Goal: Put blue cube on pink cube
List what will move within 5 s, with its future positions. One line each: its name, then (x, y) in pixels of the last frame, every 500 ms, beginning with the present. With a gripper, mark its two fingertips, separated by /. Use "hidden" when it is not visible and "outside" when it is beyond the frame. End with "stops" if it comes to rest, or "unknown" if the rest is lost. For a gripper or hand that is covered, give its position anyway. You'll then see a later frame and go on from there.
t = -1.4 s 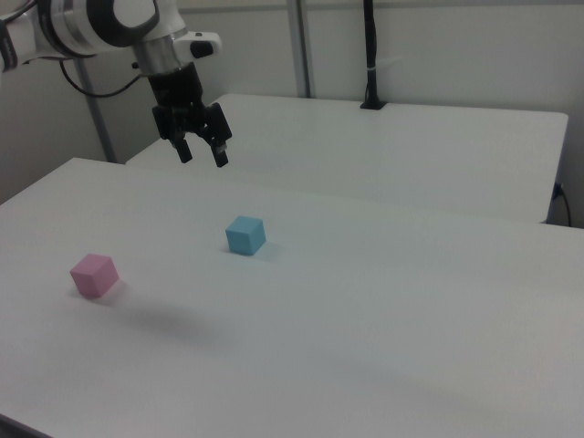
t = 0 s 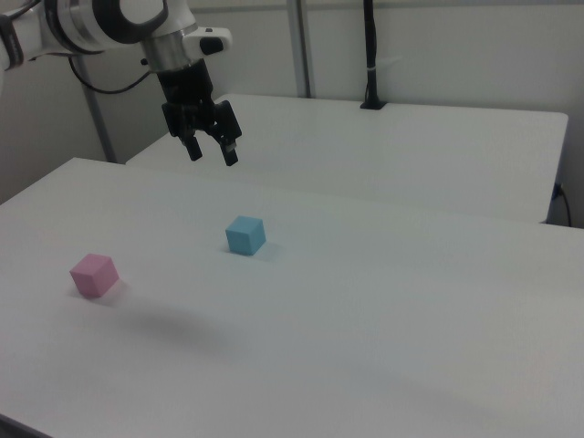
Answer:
blue cube: (245, 235) (245, 235) (245, 235) (245, 235) (245, 235) (245, 235) (245, 235) (246, 229) (246, 217) (246, 206) (238, 188)
gripper: (233, 164)/(200, 160) (232, 164)/(200, 160) (231, 165)/(199, 160) (235, 173)/(200, 166) (245, 178)/(210, 170) (241, 159)/(205, 151) (241, 193)/(210, 185) (256, 224)/(226, 219) (265, 239)/(238, 235) (257, 223)/(237, 220) (264, 159)/(242, 156)

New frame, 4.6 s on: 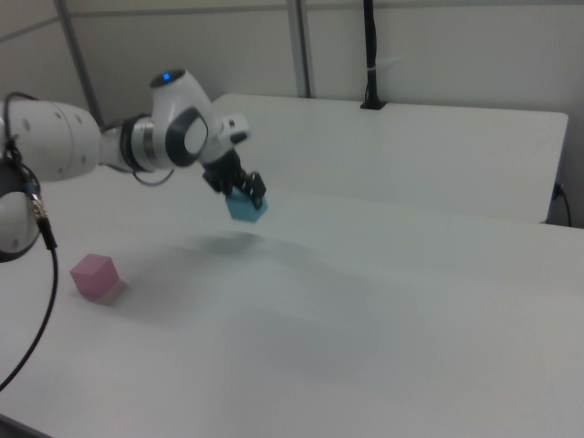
blue cube: (246, 203) (236, 184) (206, 173) (127, 185) (108, 212) (89, 238) (86, 245) (83, 251) stops
gripper: (260, 208)/(240, 205) (264, 158)/(243, 155) (223, 175)/(201, 171) (141, 191)/(119, 187) (105, 224)/(83, 220) (102, 243)/(81, 240) (101, 254)/(81, 251) (99, 256)/(74, 251) (105, 246)/(76, 239) (156, 189)/(128, 181) (220, 182)/(183, 177)

